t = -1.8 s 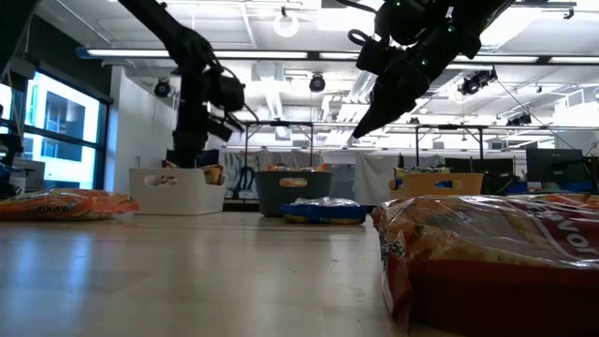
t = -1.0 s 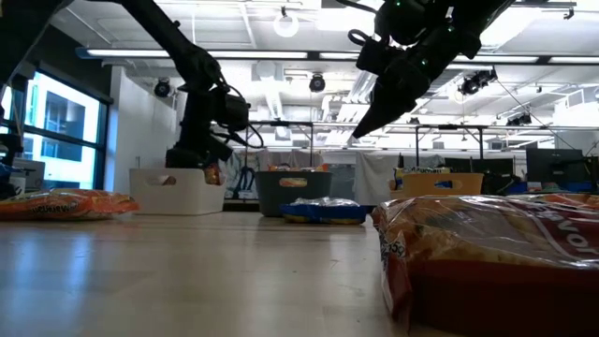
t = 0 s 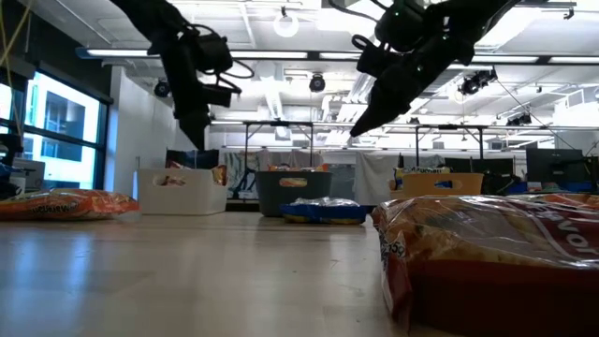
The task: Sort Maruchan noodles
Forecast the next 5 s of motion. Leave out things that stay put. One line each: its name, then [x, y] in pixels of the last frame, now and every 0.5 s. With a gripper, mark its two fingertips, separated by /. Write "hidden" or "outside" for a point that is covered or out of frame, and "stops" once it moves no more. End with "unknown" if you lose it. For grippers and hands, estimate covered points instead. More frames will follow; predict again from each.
robot's left gripper: [202, 150]/[203, 151] [188, 175]/[189, 181] [185, 186]/[185, 186] [203, 148]/[203, 148] [193, 169]/[194, 172] [185, 192]/[184, 195] [193, 182]/[193, 182] [218, 143]/[218, 143] [204, 154]/[204, 155] [186, 193]/[185, 197] [184, 199]/[184, 199]
robot's right gripper: [351, 135]/[351, 135] [349, 132]/[349, 132] [350, 133]/[350, 133] [324, 126]/[324, 126] [320, 140]/[320, 140] [322, 142]/[322, 142] [322, 143]/[322, 143] [313, 126]/[313, 126] [309, 130]/[309, 130] [312, 135]/[312, 135] [312, 136]/[312, 136]

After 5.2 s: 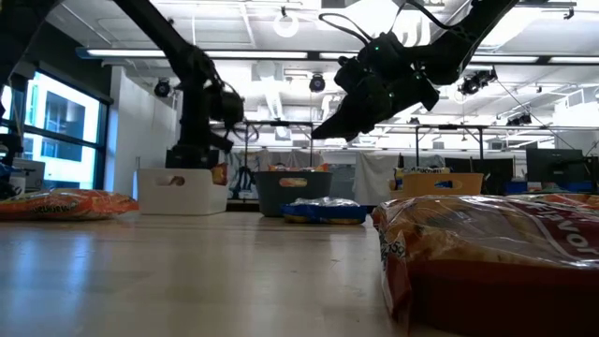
red ramen packet: [193, 182] [196, 169] [212, 136] [227, 103] [235, 91] [236, 82] [235, 89] [231, 88] [230, 87] [230, 87] [220, 96]
robot's left gripper: [190, 187]/[190, 187] [205, 152]/[205, 152] [215, 108]/[215, 108] [230, 82]/[230, 82] [241, 69]/[241, 69] [243, 60]/[243, 60] [228, 31]/[231, 24] [228, 67]/[229, 62] [232, 77]/[229, 77] [234, 88]/[232, 88] [219, 96]/[216, 97]
robot's right gripper: [312, 136]/[312, 136] [309, 133]/[309, 133] [269, 111]/[272, 120] [250, 88]/[254, 106] [246, 74]/[248, 94] [245, 75]/[245, 82] [246, 83]/[246, 85] [238, 86]/[238, 83] [237, 83]/[237, 79] [238, 86]/[240, 83] [265, 88]/[270, 79]

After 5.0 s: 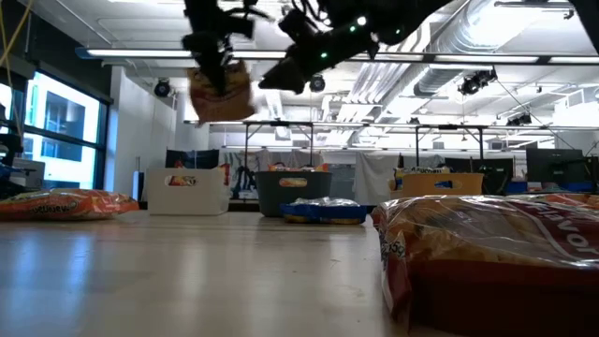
red ramen packet: [221, 94] [205, 132] [196, 160] [194, 172] [190, 175] [191, 176] [193, 177] [193, 178] stops
robot's left gripper: [223, 95]/[220, 96] [207, 133]/[205, 135] [199, 158]/[196, 161] [198, 179]/[195, 182] [196, 179]/[193, 181] [199, 177]/[195, 180] [202, 174]/[197, 180] [200, 170]/[194, 178] [203, 164]/[196, 174] [200, 139]/[195, 151] [217, 107]/[220, 109]
robot's right gripper: [260, 86]/[265, 79] [322, 99]/[323, 98] [339, 98]/[339, 98] stops

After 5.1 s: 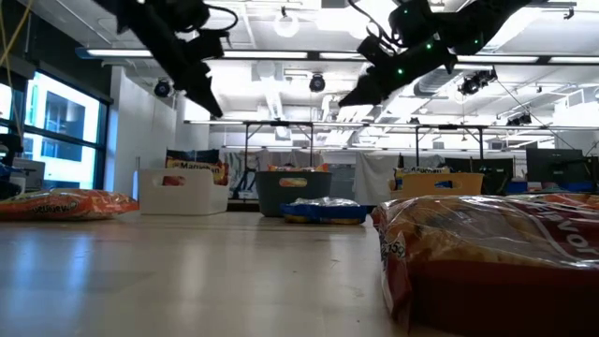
blue ramen packet: hidden hidden hidden hidden hidden hidden hidden hidden [80, 143] [163, 139] [245, 135]
orange ramen packet: hidden hidden hidden hidden hidden hidden hidden hidden [75, 224] [148, 223] [221, 222]
robot's left gripper: [221, 115]/[222, 116] [238, 84]/[238, 84] [237, 111]/[237, 111] [202, 161]/[201, 159] [75, 145]/[63, 118] [20, 187]/outside outside outside [203, 137]/[203, 137] [274, 85]/[274, 85] [279, 77]/[279, 77]
robot's right gripper: [339, 105]/[339, 105] [338, 112]/[338, 112] [350, 122]/[350, 122] [365, 136]/[365, 136] [374, 142]/[374, 142] [382, 134]/[382, 134] [380, 130]/[380, 130] [376, 132]/[376, 132] [372, 132]/[372, 133] [334, 75]/[337, 102] [264, 123]/[278, 137]

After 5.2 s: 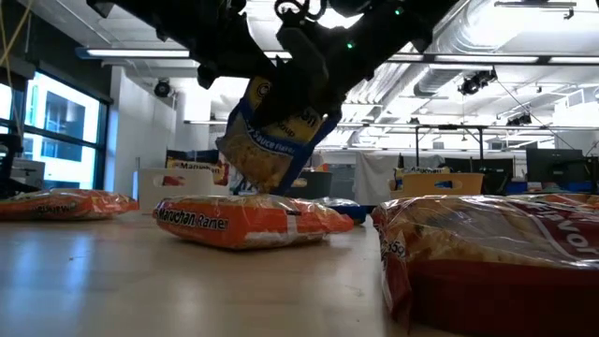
blue ramen packet: [278, 134] [281, 132] [318, 122] [402, 127] [427, 161] [429, 169] [429, 175] [430, 182] [431, 186] stops
robot's left gripper: [280, 76]/[280, 76] [275, 74]/[275, 74] [252, 95]/[256, 91] [237, 101]/[240, 95] stops
robot's right gripper: [253, 125]/[269, 134] [267, 135]/[271, 136] [309, 118]/[311, 118] [413, 131]/[411, 129] [434, 161]/[431, 161] [432, 170]/[429, 170] [431, 175]/[428, 174] [437, 185]/[432, 183] [436, 183]/[430, 178] [436, 166]/[433, 163] [435, 168]/[435, 165]

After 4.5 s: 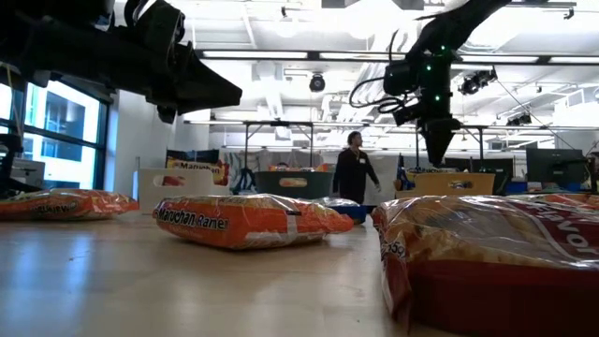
robot's left gripper: [240, 99]/[242, 94] [240, 101]/[242, 96] [240, 101]/[242, 97] [240, 101]/[242, 97] [240, 101]/[242, 97] [239, 101]/[240, 96] [239, 101]/[240, 96] [239, 101]/[240, 97] [239, 102]/[241, 97] [259, 120]/[260, 118] [266, 105]/[266, 105]
robot's right gripper: [436, 166]/[433, 163] [435, 168]/[435, 165] [442, 178]/[442, 174] [439, 183]/[439, 181] [436, 176]/[436, 176] [432, 176]/[431, 174] [429, 183]/[428, 179] [429, 193]/[428, 189] [429, 186]/[429, 186] [419, 155]/[419, 155] [469, 146]/[469, 146]

